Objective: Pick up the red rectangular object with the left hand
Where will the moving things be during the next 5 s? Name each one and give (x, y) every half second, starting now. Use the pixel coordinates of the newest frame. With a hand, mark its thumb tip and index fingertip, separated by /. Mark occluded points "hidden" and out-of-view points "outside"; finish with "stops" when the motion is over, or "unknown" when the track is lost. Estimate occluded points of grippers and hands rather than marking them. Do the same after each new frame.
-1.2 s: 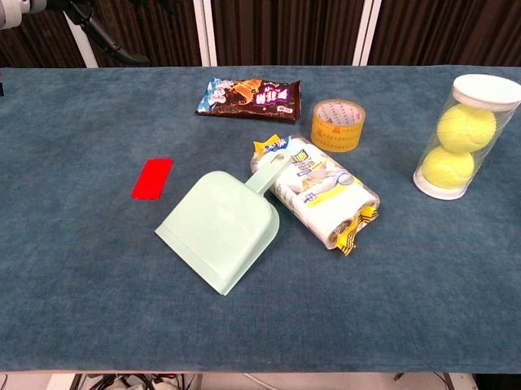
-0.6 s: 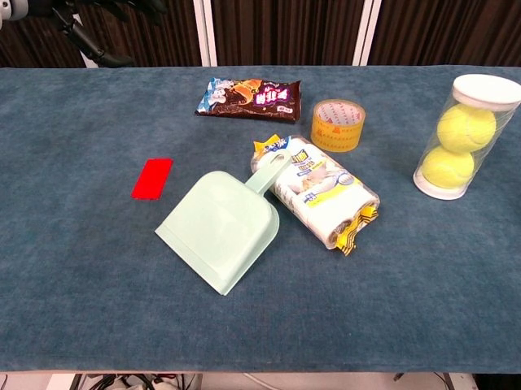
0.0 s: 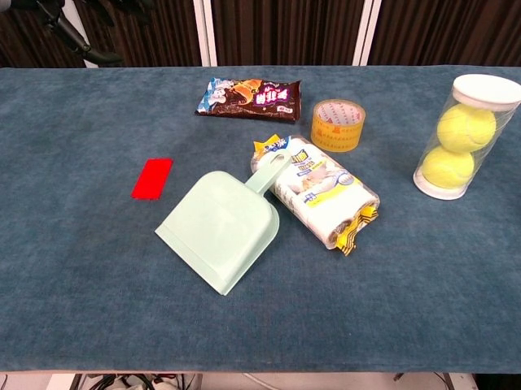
red rectangular tape strip: (152, 179) (152, 179) (152, 179) (152, 179) (152, 179) (152, 179) (152, 178) (151, 178) (151, 178) (151, 177) (113, 165)
black and silver robot hand: (121, 58)/(146, 22) (63, 121)/(90, 104) (92, 137)/(114, 124) (141, 150)/(158, 139) (155, 161)/(167, 153) (159, 163)/(170, 156) (161, 164)/(170, 158) (161, 166)/(168, 159) (160, 164)/(167, 159) (156, 161)/(162, 158) (110, 140)/(116, 138)

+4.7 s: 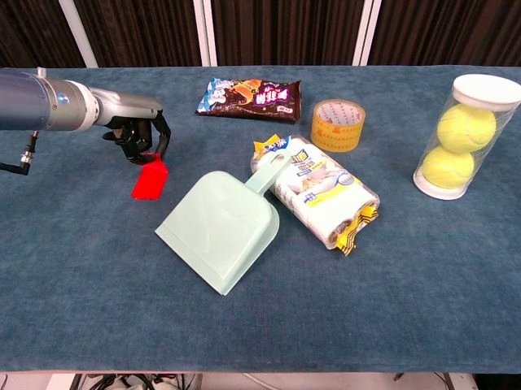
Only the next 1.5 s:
red rectangular tape strip: (151, 176) (80, 154) (135, 54) (210, 31)
black and silver robot hand: (152, 159)/(159, 158) (72, 123)/(78, 121) (119, 19)/(125, 14) outside

